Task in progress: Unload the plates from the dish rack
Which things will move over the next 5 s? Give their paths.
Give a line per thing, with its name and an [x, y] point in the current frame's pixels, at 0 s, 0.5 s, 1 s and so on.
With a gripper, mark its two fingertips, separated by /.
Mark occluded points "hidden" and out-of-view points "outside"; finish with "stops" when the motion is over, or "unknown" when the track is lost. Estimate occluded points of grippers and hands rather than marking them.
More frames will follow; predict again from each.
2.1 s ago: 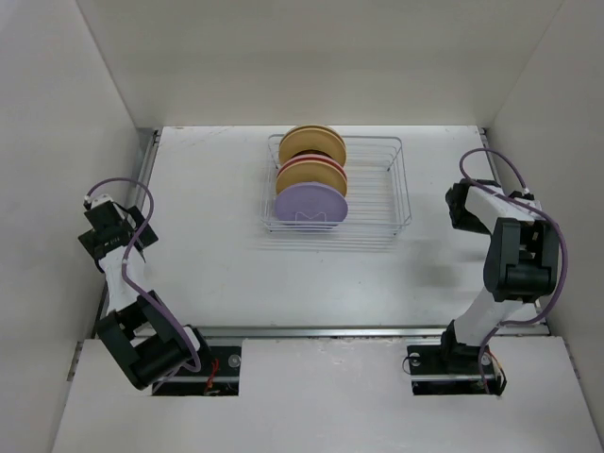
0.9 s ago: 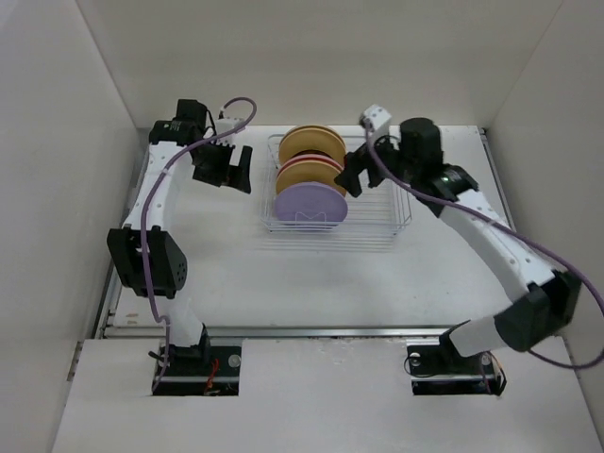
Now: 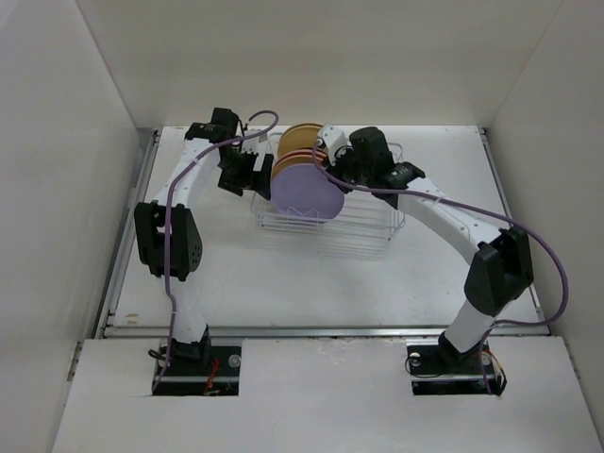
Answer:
purple plate: [307, 193] [313, 183] [308, 254] [301, 284] stops
small yellow patterned plate: hidden [303, 206] [304, 205] [305, 206] [305, 206] [306, 207] [306, 201] [310, 188] [332, 214] [368, 281] [375, 282]
tan plate: [305, 178] [305, 188] [305, 189] [307, 189] [307, 189] [307, 189] [305, 188] [303, 189] [309, 193] stops
robot's left gripper: [244, 194]/[270, 198] [256, 201]/[264, 202] [256, 205]/[262, 206] [260, 207]/[262, 207] [260, 208]/[262, 207] [262, 209]/[263, 209] [262, 210]/[264, 209] [263, 211]/[265, 211] [263, 211]/[265, 211] [262, 210]/[264, 210] [257, 203]/[263, 203]
robot's right gripper: [329, 178]/[330, 176] [340, 166]/[341, 165] [335, 225]/[336, 224] [324, 265]/[325, 264] [318, 264]/[327, 257] [306, 189]/[317, 179] [313, 191]/[314, 190] [326, 179]/[327, 178] [342, 194]/[343, 193] [383, 284]/[384, 284] [387, 290]/[395, 296]

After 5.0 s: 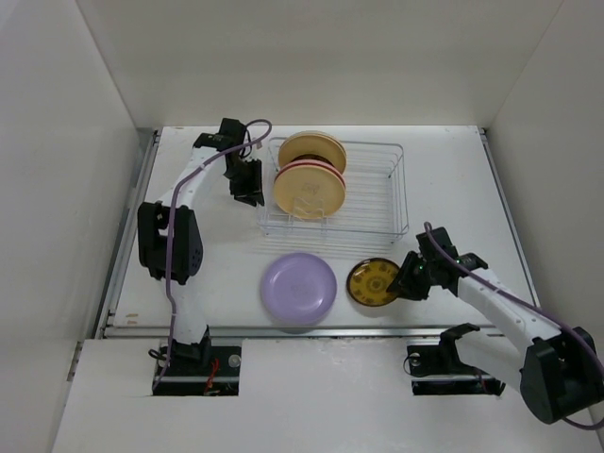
tan plate: [309, 192] [309, 192] [309, 192] [310, 190] [313, 187] [315, 177] [315, 177] [312, 181] [314, 192] [315, 197] [315, 197]
robot's left gripper: [258, 204]/[264, 204] [272, 183]/[287, 191] [270, 167]/[281, 174] [280, 180]/[284, 182] [279, 182]/[281, 183] [279, 178]/[281, 179] [278, 177]/[281, 179] [276, 171]/[278, 172] [277, 162]/[279, 163] [254, 182]/[269, 185] [268, 204]/[270, 204]
robot's right gripper: [387, 290]/[394, 294] [385, 275]/[406, 288] [399, 219]/[426, 237] [408, 181]/[436, 196] [399, 189]/[424, 201] [396, 192]/[420, 204] [395, 193]/[419, 204] [395, 193]/[417, 205] [389, 190]/[415, 200] [353, 181]/[373, 172] [333, 186]/[345, 177]

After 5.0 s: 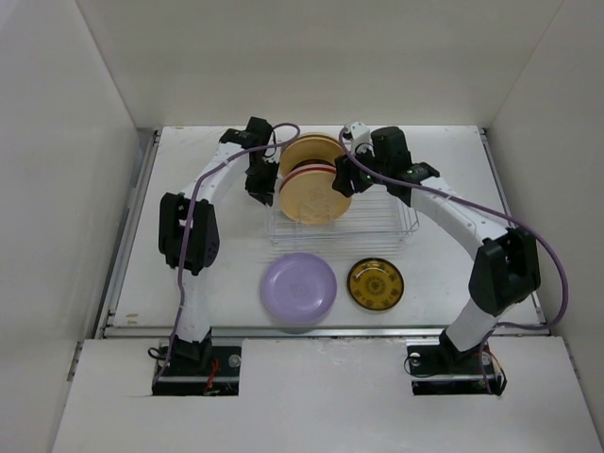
tan plate: [315, 197] [314, 199] [311, 191] [312, 179] [294, 266] [298, 281] [298, 288] stops
pink plate: [315, 188] [314, 188] [313, 186] hidden [312, 191] [312, 191] [312, 191] [311, 189] [313, 174] [319, 160] [302, 252]
white wire dish rack: [342, 190] [340, 191] [339, 193] [339, 193] [339, 193] [339, 193] [339, 193] [336, 195] [331, 198] [332, 195] [336, 188]
robot's right gripper: [333, 186]/[345, 177] [328, 189]/[337, 182] [338, 181]/[340, 180] [345, 167]/[346, 167] [320, 243]/[320, 242] [316, 266]/[326, 256] [307, 223]/[326, 207] [314, 185]/[334, 171] [336, 178]/[338, 176] [345, 153]/[348, 151] [324, 256]/[326, 254]

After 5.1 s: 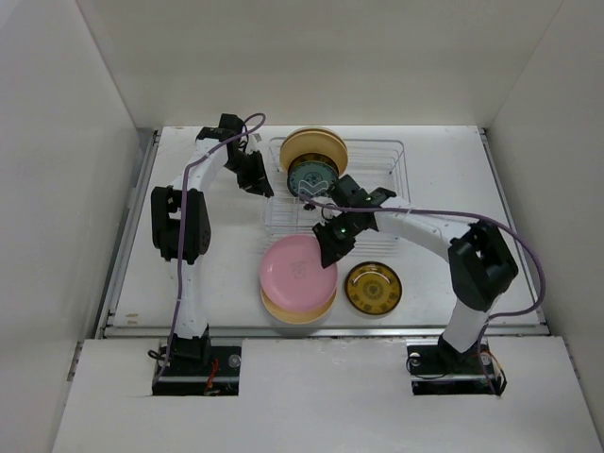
pink plate: [298, 274] [299, 285] stops
small blue patterned plate: [312, 180] [312, 180] [312, 180] [311, 180] [310, 179] [306, 178] [304, 177] [299, 165] [319, 187] [347, 231] [375, 275]
robot's left gripper: [270, 195]/[272, 194] [270, 195]/[272, 194] [269, 195]/[271, 194] [268, 194]/[270, 194] [267, 194]/[269, 193] [261, 192]/[263, 192] [262, 192]/[263, 192] [263, 192]/[264, 192] [263, 192]/[265, 192] [259, 191]/[266, 189] [248, 179]/[264, 179]
robot's right gripper: [323, 266]/[325, 264] [316, 281]/[331, 266] [328, 270]/[339, 260] [318, 300]/[325, 291] [307, 274]/[317, 263] [315, 147]/[330, 139] [315, 166]/[319, 164] [319, 160]/[319, 160] [338, 152]/[338, 152] [379, 263]/[379, 263] [398, 285]/[398, 285]

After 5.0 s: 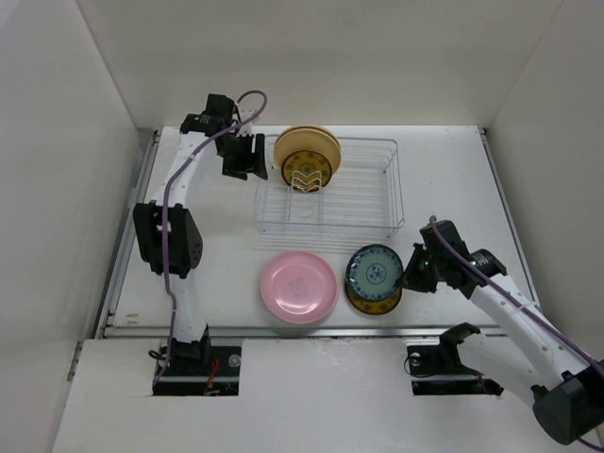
small blue patterned plate: [375, 273] [375, 286] stops
small yellow patterned plate: [307, 171] [307, 171] [307, 171] [307, 171] [307, 171] [307, 171] [297, 162] [295, 152] [318, 191] [350, 255] [368, 278]
robot's left gripper: [248, 178]/[266, 178] [261, 255]/[266, 259] [271, 282]/[275, 286] [277, 281]/[280, 286] [268, 215]/[283, 225] [244, 197]/[262, 195] [261, 201]/[263, 201] stops
robot's right gripper: [397, 284]/[397, 284] [395, 292]/[407, 298] [395, 288]/[408, 295] [393, 264]/[407, 270] [355, 185]/[379, 186] [311, 155]/[330, 148] [315, 155]/[315, 155] [320, 151]/[320, 151] [329, 158]/[329, 158] [375, 262]/[375, 262] [392, 288]/[392, 288]

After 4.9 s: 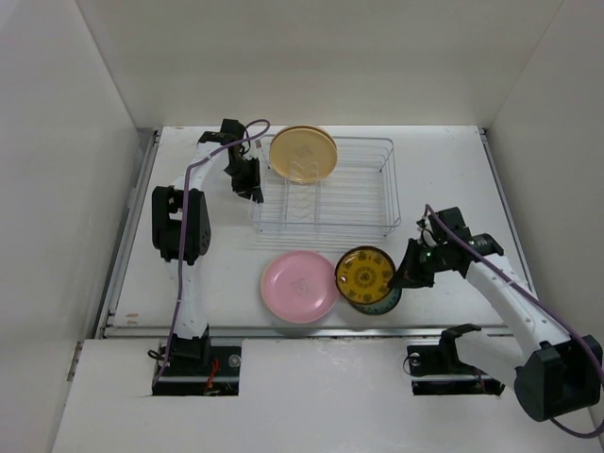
small yellow patterned plate: [365, 276] [376, 286] stops
tan plate: [303, 156] [303, 156] [303, 156] [303, 156] [299, 153] [302, 156] [322, 186] [352, 191] stops
robot's right gripper: [389, 285]/[389, 285] [384, 283]/[404, 295] [381, 213]/[407, 218] [313, 140]/[331, 134] [315, 135]/[319, 133] [325, 136]/[328, 134] [338, 122]/[338, 122] [357, 166]/[382, 171] [359, 181]/[384, 188] [360, 191]/[380, 210] [370, 207]/[379, 217]

